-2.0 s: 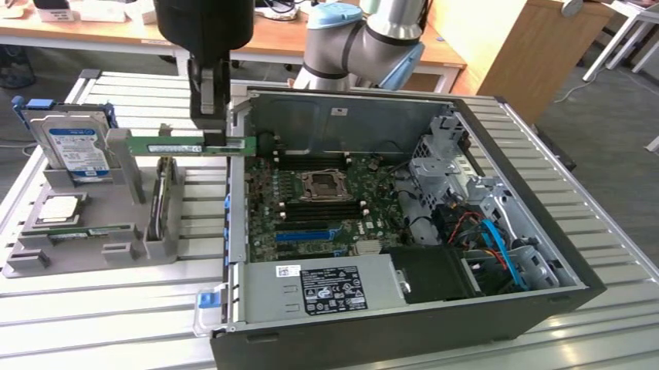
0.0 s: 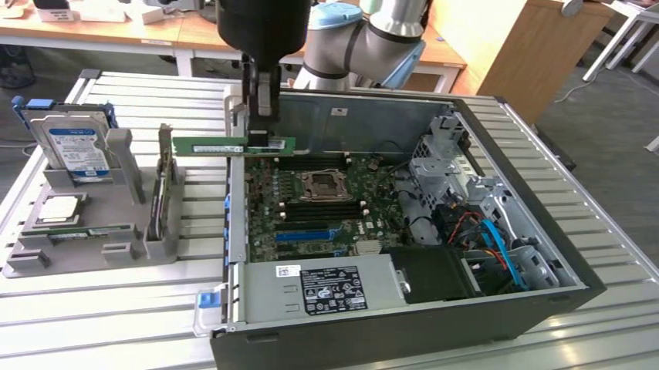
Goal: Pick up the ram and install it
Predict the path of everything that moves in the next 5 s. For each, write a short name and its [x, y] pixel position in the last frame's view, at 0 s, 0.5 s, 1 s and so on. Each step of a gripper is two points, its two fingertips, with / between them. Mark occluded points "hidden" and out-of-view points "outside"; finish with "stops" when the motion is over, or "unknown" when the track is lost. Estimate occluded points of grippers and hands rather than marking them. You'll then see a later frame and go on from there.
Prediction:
green RAM stick: [235, 147] [245, 147] [256, 147] [266, 147] [277, 147] [287, 147] [298, 147] [308, 148] [318, 148] [326, 148] [334, 148]
black robot gripper: [257, 146]/[258, 141] [268, 146]/[269, 141] [279, 146]/[279, 141] [289, 147]/[289, 142] [300, 147]/[300, 142] [310, 147]/[310, 142] [321, 147]/[321, 142] [332, 148]/[331, 143] [343, 148]/[342, 143] [350, 148]/[349, 143] [357, 148]/[356, 143]

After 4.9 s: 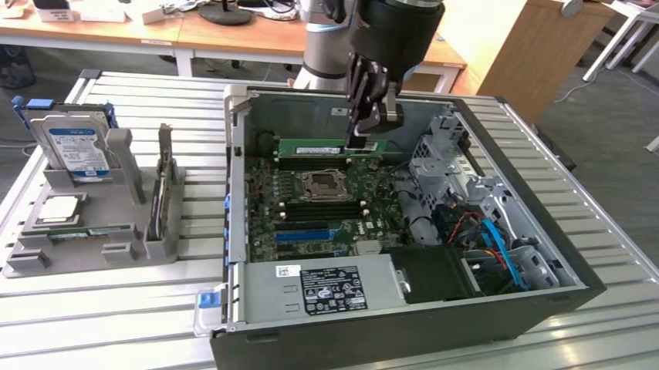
green RAM stick: [333, 148] [338, 149] [340, 149] [340, 149] [340, 148] [340, 147] [339, 144] [339, 141] [337, 137] [336, 134] [334, 129]
black robot gripper: [356, 148]/[355, 143] [361, 149]/[360, 144] [364, 149]/[362, 144] [364, 149]/[362, 144] [364, 148]/[362, 143] [363, 147]/[362, 141] [362, 144]/[361, 139] [360, 142]/[359, 137] [360, 138]/[359, 133] [358, 134]/[357, 129] [356, 130]/[355, 125]

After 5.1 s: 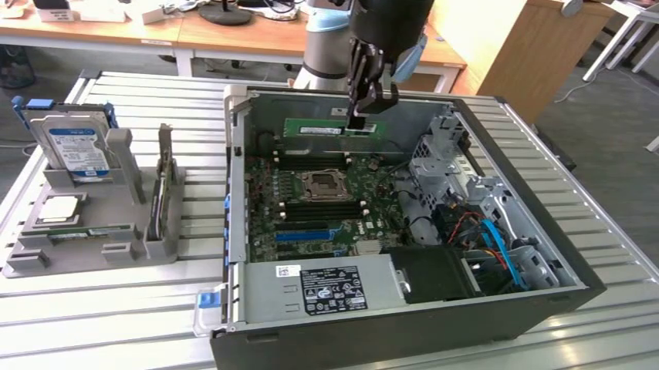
green RAM stick: [334, 128] [333, 126] [332, 124] [332, 122] [331, 125] [331, 128] [330, 132] [329, 135] [329, 137] [328, 140] [328, 143]
black robot gripper: [355, 129]/[354, 124] [355, 127]/[353, 121] [354, 124]/[353, 119] [353, 122]/[352, 117] [352, 126]/[351, 121] [352, 129]/[351, 124] [351, 132]/[350, 127] [350, 136]/[349, 131] [349, 138]/[348, 133] stops

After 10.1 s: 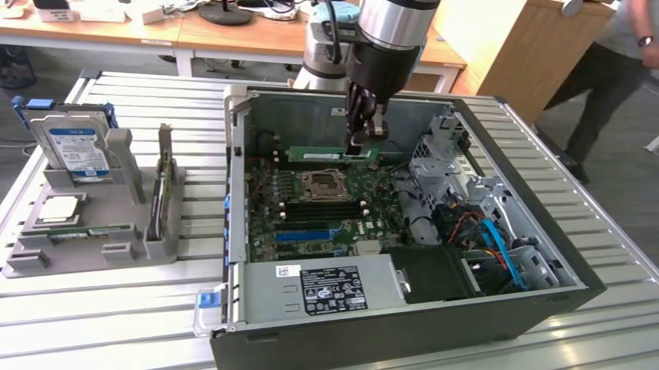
green RAM stick: [333, 155] [332, 158] [331, 162] [331, 166] [330, 170] [329, 174] [329, 177] [329, 180] stops
black robot gripper: [353, 155]/[352, 150] [352, 158]/[351, 153] [351, 162]/[350, 157] [350, 165]/[349, 160] [349, 169]/[348, 164] [348, 173]/[347, 168] [347, 177]/[346, 171] [347, 180]/[346, 175] stops

